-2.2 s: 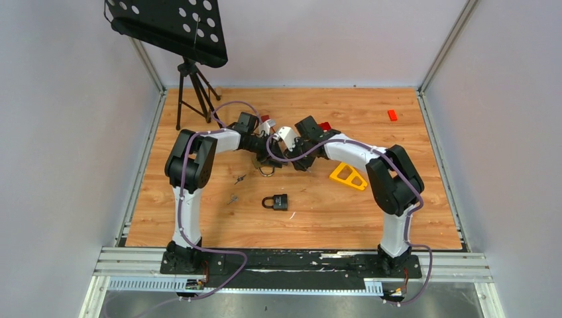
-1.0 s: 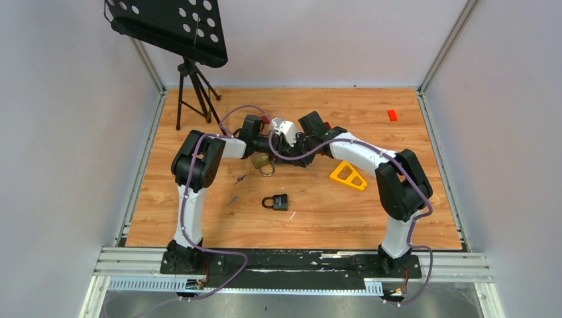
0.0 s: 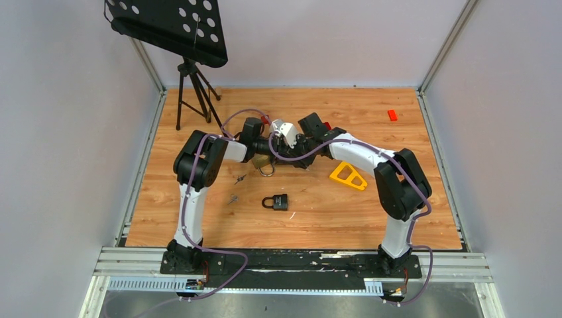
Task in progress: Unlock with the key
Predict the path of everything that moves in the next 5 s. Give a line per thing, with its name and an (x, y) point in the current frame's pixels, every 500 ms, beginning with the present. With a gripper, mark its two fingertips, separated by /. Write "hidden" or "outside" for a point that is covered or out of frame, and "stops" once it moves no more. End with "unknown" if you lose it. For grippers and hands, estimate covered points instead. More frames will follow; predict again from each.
black-headed key: hidden (306, 171) (301, 172) (295, 160) (281, 163) (245, 166) (236, 172) (235, 172) (234, 172) (236, 172) (244, 170)
robot's left gripper: (299, 163)/(299, 163) (301, 165)/(301, 165) (298, 169)/(298, 169) (294, 157)/(294, 157) (283, 163)/(283, 163) (243, 165)/(243, 165) (233, 172)/(233, 172) (232, 171)/(232, 171) (231, 171)/(231, 171) (231, 170)/(231, 170) (243, 166)/(243, 166)
robot's right gripper: (296, 165)/(299, 160) (296, 169)/(304, 155) (303, 167)/(311, 154) (301, 174)/(304, 164) (300, 172)/(302, 164) (298, 184)/(301, 170) (275, 202)/(276, 182) (270, 197)/(271, 179) (268, 201)/(269, 183) (274, 192)/(278, 176) (301, 187)/(308, 173)

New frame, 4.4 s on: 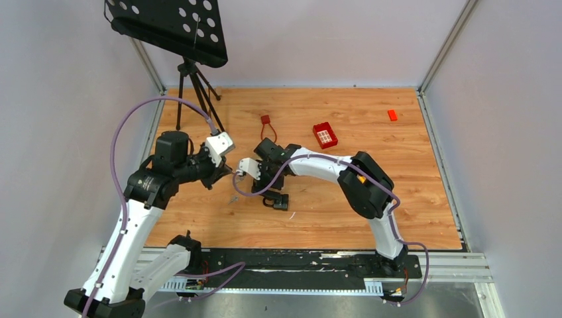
black padlock: (276, 201) (282, 197) (287, 194) (293, 191) (293, 192) (293, 193) (294, 191) (288, 200) (284, 205) hidden hidden
black-headed key: (234, 172) (242, 170) (250, 168) (257, 167) (254, 165) (247, 161) (247, 156) (252, 148) stops
robot's left gripper: (231, 170)/(231, 170) (238, 167)/(238, 167) (253, 162)/(253, 162) (257, 163)/(257, 163) (252, 162)/(252, 162) (245, 157)/(245, 157) (245, 151)/(245, 151) (251, 140)/(251, 140) (249, 147)/(249, 147) (249, 151)/(249, 151) (253, 142)/(253, 142)
robot's right gripper: (271, 198)/(273, 180) (295, 184)/(303, 169) (306, 191)/(314, 175) (301, 194)/(304, 174) (295, 198)/(294, 177) (289, 199)/(287, 185) (289, 193)/(288, 181) (289, 203)/(279, 190) (288, 212)/(277, 199) (288, 193)/(284, 178) (302, 133)/(306, 117)

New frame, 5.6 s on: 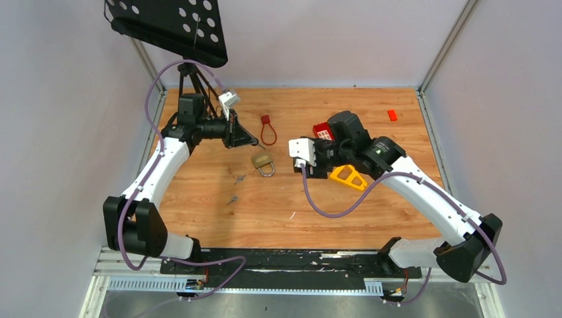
black padlock: hidden (291, 182) (288, 181) (294, 165) (293, 157) (291, 154) (289, 153) stops
black-headed key: (258, 144) (253, 160) (254, 167) (259, 147) (262, 141) stops
robot's left gripper: (255, 140)/(255, 140) (252, 156)/(252, 156) (252, 164)/(252, 164) (257, 142)/(257, 142) (259, 135)/(259, 135) stops
robot's right gripper: (302, 171)/(301, 154) (292, 192)/(285, 175) (289, 191)/(283, 175) (286, 171)/(285, 155) (287, 160)/(288, 144) (284, 160)/(286, 144) (282, 158)/(285, 143) stops

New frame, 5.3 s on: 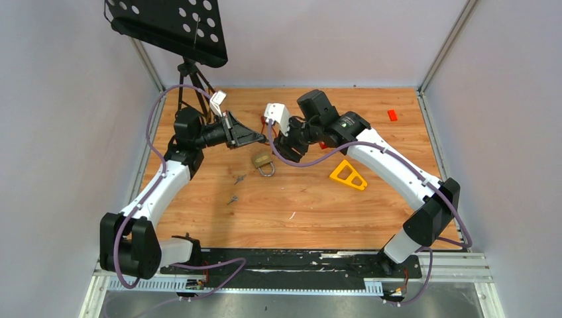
black padlock: (286, 148) (285, 148) (282, 151) (280, 151) (281, 152) (285, 162) (281, 162) (279, 155) (279, 153) (281, 151) hidden
black-headed key: (265, 141) (265, 141) (264, 142) (264, 142) (265, 145) (272, 157) (270, 162) hidden hidden hidden hidden
robot's left gripper: (263, 137)/(263, 137) (263, 138)/(263, 138) (265, 141)/(265, 141) (268, 143)/(268, 143) (270, 143)/(270, 143) (272, 158)/(272, 158) (266, 144)/(275, 153) (270, 152)/(279, 151) (281, 153)/(282, 153) (278, 149)/(280, 147) (278, 149)/(281, 147)
robot's right gripper: (280, 156)/(284, 141) (280, 153)/(285, 138) (278, 156)/(281, 141) (277, 157)/(280, 142) (278, 158)/(281, 143) (280, 171)/(280, 158) (275, 170)/(276, 156) (277, 162)/(280, 148) (280, 160)/(284, 146) (286, 163)/(292, 139) (288, 159)/(293, 139)

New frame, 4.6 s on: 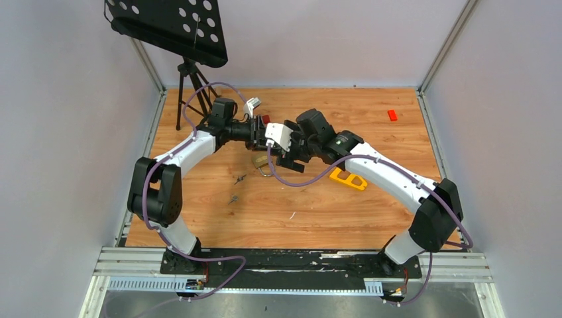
black padlock: (281, 151) hidden hidden hidden (282, 148) (284, 150) (282, 154) (282, 156) (288, 153) (309, 155) (309, 153)
robot's left gripper: (278, 149)/(280, 147) (278, 149)/(281, 147) (279, 149)/(281, 147) (279, 148)/(280, 147) (277, 148)/(279, 147) (278, 150)/(280, 149) (277, 154)/(279, 154) (273, 162)/(276, 162) (281, 155)/(284, 155) (303, 156)/(306, 155) (305, 153)/(310, 151)
robot's right gripper: (287, 163)/(293, 140) (288, 158)/(293, 139) (289, 158)/(294, 140) (291, 159)/(297, 141) (293, 153)/(299, 136) (294, 155)/(298, 140) (295, 150)/(298, 136) (298, 142)/(302, 129) (317, 146)/(323, 133) (327, 158)/(336, 143) (326, 157)/(334, 142)

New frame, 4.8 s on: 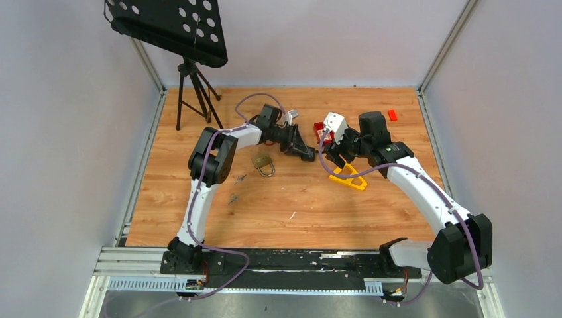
brass padlock: (263, 164) (263, 164) (263, 164) (263, 164) (263, 164) (263, 164) (266, 172) (272, 185) (277, 198) stops
robot's left gripper: (306, 155)/(309, 153) (300, 153)/(310, 150) (285, 140)/(300, 145) (252, 134)/(269, 147) (236, 150)/(252, 164) (249, 147)/(262, 161) (263, 156)/(270, 164) (276, 182)/(280, 193) (255, 169)/(262, 187) (226, 185)/(235, 195) (232, 193)/(237, 198)
robot's right gripper: (327, 157)/(335, 142) (325, 158)/(334, 142) (325, 160)/(338, 140) (326, 152)/(344, 132) (320, 160)/(335, 140) (323, 165)/(337, 144) (323, 166)/(337, 145) stops

